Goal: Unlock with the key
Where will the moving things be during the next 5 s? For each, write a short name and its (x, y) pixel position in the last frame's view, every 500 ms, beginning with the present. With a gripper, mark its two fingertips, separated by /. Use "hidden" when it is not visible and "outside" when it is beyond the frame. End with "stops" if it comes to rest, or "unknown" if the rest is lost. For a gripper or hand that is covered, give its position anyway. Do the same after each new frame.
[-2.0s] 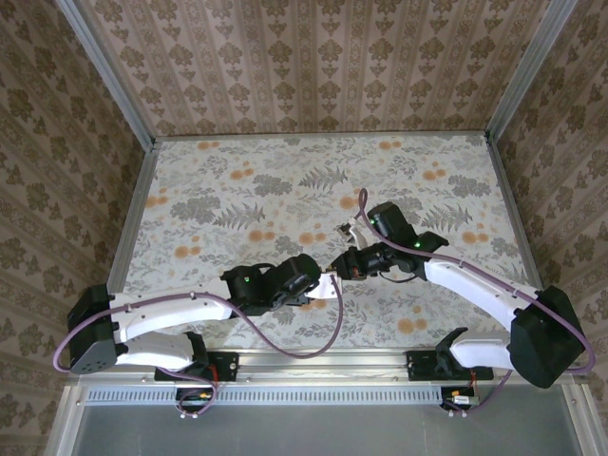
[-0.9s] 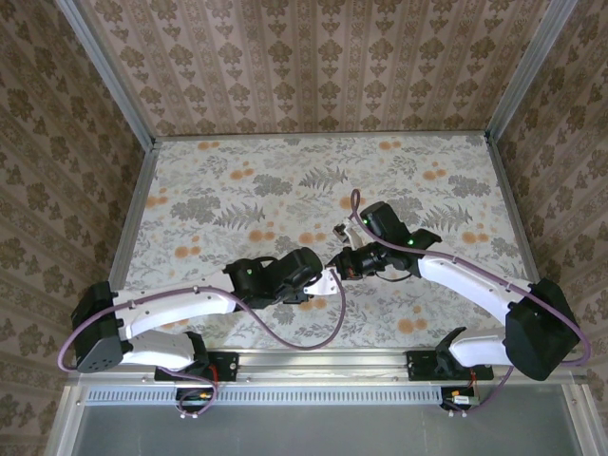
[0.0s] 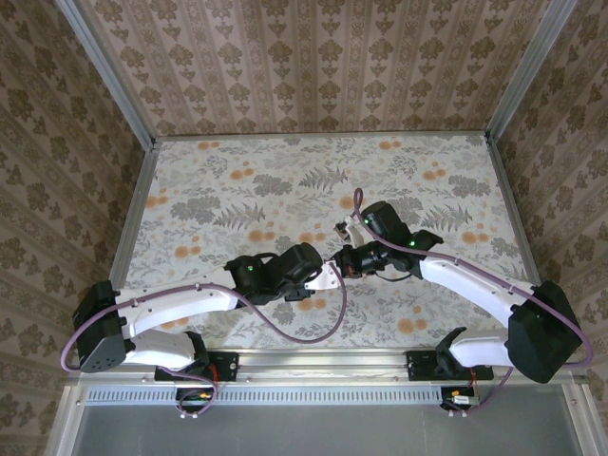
robot's left gripper: (313, 268)/(314, 275) (317, 266)/(319, 274) (321, 265)/(323, 273) (325, 264)/(327, 271) (327, 262)/(329, 269) (329, 260)/(331, 268) (332, 258)/(333, 265) (334, 256)/(337, 263) (333, 255)/(336, 262) (330, 255)/(332, 261) (302, 242)/(306, 248)
robot's right gripper: (323, 273)/(324, 273) (328, 272)/(328, 272) (332, 271)/(332, 271) (335, 269)/(336, 269) (337, 267)/(338, 267) (337, 265)/(340, 265) (337, 263)/(342, 263) (338, 260)/(345, 260) (344, 256)/(350, 256) (353, 251)/(356, 251) (348, 283)/(352, 282)

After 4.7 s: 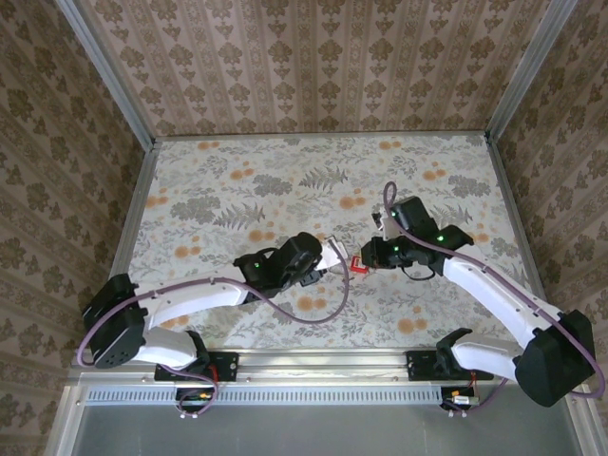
robot's left gripper: (321, 247)/(324, 254) (294, 253)/(298, 258) (278, 257)/(283, 261) (269, 260)/(275, 263) (268, 260)/(276, 264) (269, 255)/(284, 262) (298, 259)/(306, 268) (326, 247)/(337, 262) (341, 233)/(349, 243) (343, 235)/(347, 240) (339, 234)/(339, 235)
robot's right gripper: (361, 259)/(364, 259) (345, 288)/(352, 286) (341, 281)/(349, 277) (340, 280)/(345, 277) (344, 279)/(345, 279) (348, 263)/(348, 263) (344, 237)/(345, 237) stops

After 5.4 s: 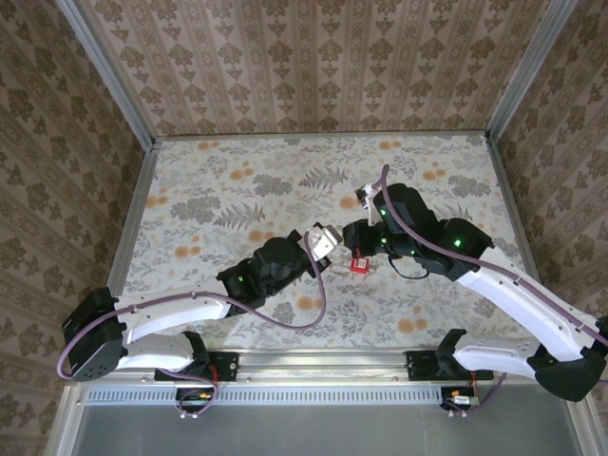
robot's left gripper: (333, 232)/(334, 232) (318, 236)/(321, 238) (313, 245)/(315, 247) (304, 250)/(306, 252) (304, 250)/(306, 252) (305, 252)/(306, 253) (305, 253)/(306, 253) (305, 253)/(306, 254) (305, 252)/(307, 254) (310, 252)/(322, 267) (336, 248)/(345, 268)
robot's right gripper: (345, 234)/(345, 233) (383, 271)/(392, 272) (410, 306)/(416, 309) (405, 320)/(409, 323) (401, 320)/(406, 324) (399, 314)/(405, 318) (396, 312)/(402, 316) (397, 315)/(402, 319) (397, 305)/(397, 305) (373, 240)/(374, 240) (352, 231)/(353, 231)

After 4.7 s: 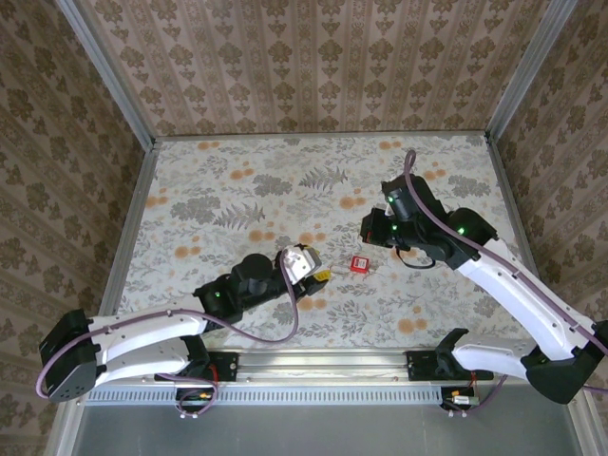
robot's left gripper: (318, 254)/(329, 270) (342, 242)/(350, 257) (341, 237)/(347, 246) (343, 239)/(343, 240) (343, 239)/(343, 240) (338, 234)/(345, 245) (341, 238)/(342, 240) (341, 242)/(341, 243) (331, 244)/(331, 245) (331, 258)/(331, 258) (331, 261)/(331, 262)
robot's right gripper: (363, 229)/(364, 229) (348, 232)/(348, 232) (346, 234)/(346, 234) (346, 236)/(346, 236) (346, 238)/(346, 238) (341, 235)/(342, 235) (341, 236)/(341, 236) (342, 237)/(346, 238) (340, 241)/(345, 238) (329, 247)/(333, 242) (327, 250)/(329, 246)

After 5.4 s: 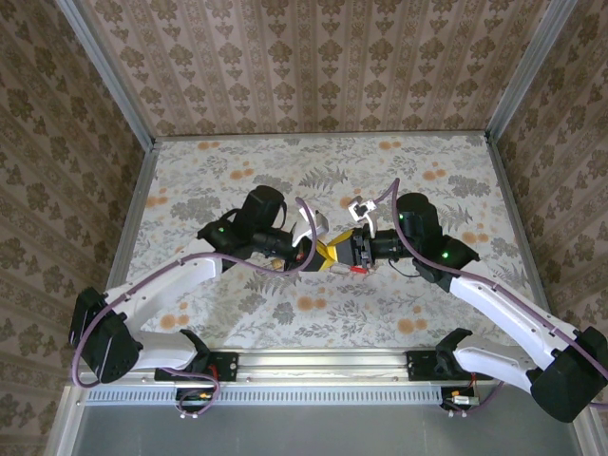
small silver key: hidden hidden (336, 242) (341, 248) (345, 251) (347, 252) (347, 252) (347, 252) (347, 252) (348, 253) (344, 249)
robot's left gripper: (332, 261)/(332, 262) (332, 260)/(333, 263) (281, 222)/(300, 238) (259, 243)/(279, 252) (270, 257)/(290, 267) (272, 266)/(291, 274) (269, 265)/(284, 272) (272, 265)/(284, 270) (275, 266)/(283, 269) (276, 254)/(284, 258) (284, 244)/(292, 250)
robot's right gripper: (326, 250)/(328, 247) (326, 249)/(326, 248) (339, 237)/(339, 237) (345, 243)/(345, 243) (350, 243)/(350, 243) (350, 243)/(350, 243) (350, 243)/(350, 243) (351, 244)/(351, 244) (351, 244)/(351, 244) (351, 245)/(352, 245) (358, 240)/(358, 240)

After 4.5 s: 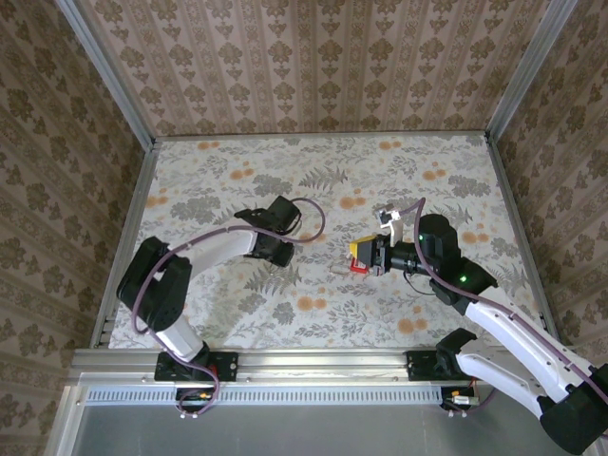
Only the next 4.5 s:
small silver key: (348, 253) (344, 249) (340, 246) (336, 242) (334, 243) (332, 244) (332, 244) (333, 244) hidden hidden
robot's left gripper: (276, 254)/(284, 258) (283, 244)/(292, 250) (297, 239)/(305, 247) (315, 247)/(322, 257) stops
robot's right gripper: (351, 245)/(351, 245) (358, 240)/(358, 240) (349, 235)/(349, 235) (340, 234)/(341, 234) (336, 234)/(337, 234) (335, 237)/(335, 237) stops

